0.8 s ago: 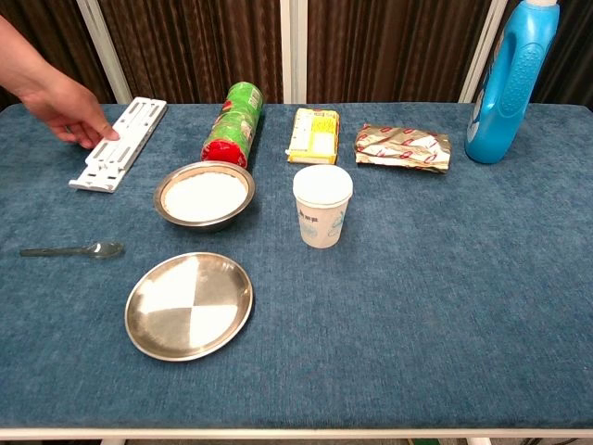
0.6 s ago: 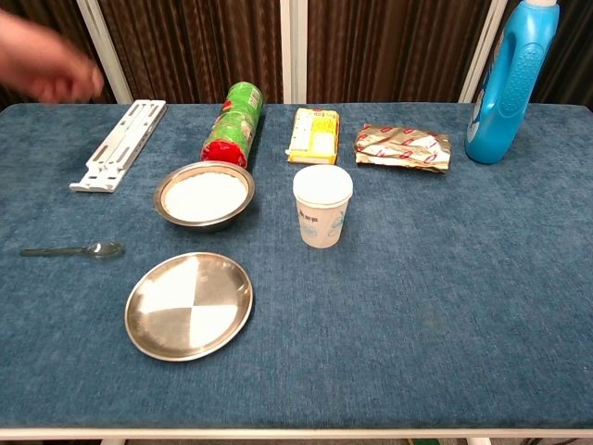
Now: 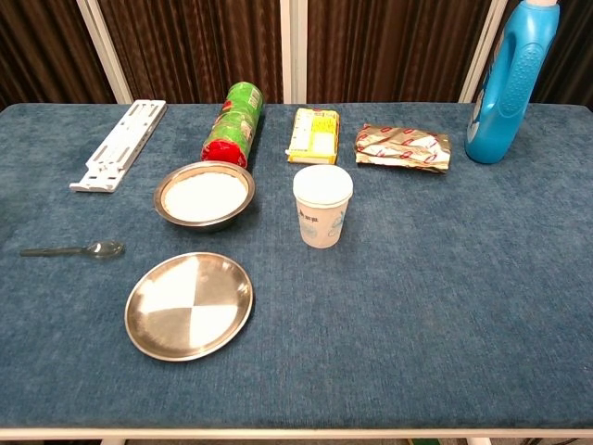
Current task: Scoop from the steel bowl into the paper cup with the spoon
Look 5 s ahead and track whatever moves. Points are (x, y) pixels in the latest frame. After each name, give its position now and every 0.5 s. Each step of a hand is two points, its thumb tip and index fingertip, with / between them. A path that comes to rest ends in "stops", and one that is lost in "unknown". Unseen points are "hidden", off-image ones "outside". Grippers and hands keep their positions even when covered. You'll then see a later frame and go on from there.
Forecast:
clear plastic spoon: (76, 250) (76, 250) (76, 250) (76, 250) (76, 250) (73, 247) (72, 228) (103, 177) (151, 166) (168, 176) (176, 182)
silver and black robot hand: outside (23, 222)/(44, 180) (52, 248)/(61, 221) (61, 258)/(67, 242) (58, 259)/(62, 245) (54, 253)/(59, 241) (53, 230)/(60, 221) (85, 175)/(91, 167) (132, 160)/(139, 151) (150, 168)/(158, 160) (160, 177)/(167, 169)

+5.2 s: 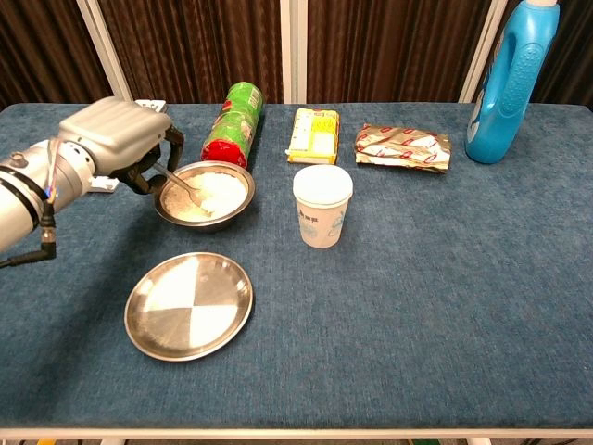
clear plastic spoon: (179, 182) (161, 161) (219, 133) (293, 145) (297, 140) (295, 140) (297, 136) (262, 148) (177, 251) (175, 296) (179, 303)
silver and black robot hand: (164, 179)/(170, 171) (142, 161)/(146, 153) (196, 130)/(203, 121) (274, 137)/(282, 129) (280, 126)/(287, 118) (278, 122)/(289, 113) (280, 116)/(291, 108) (238, 136)/(248, 126) (160, 243)/(172, 235) (152, 296)/(193, 256) outside

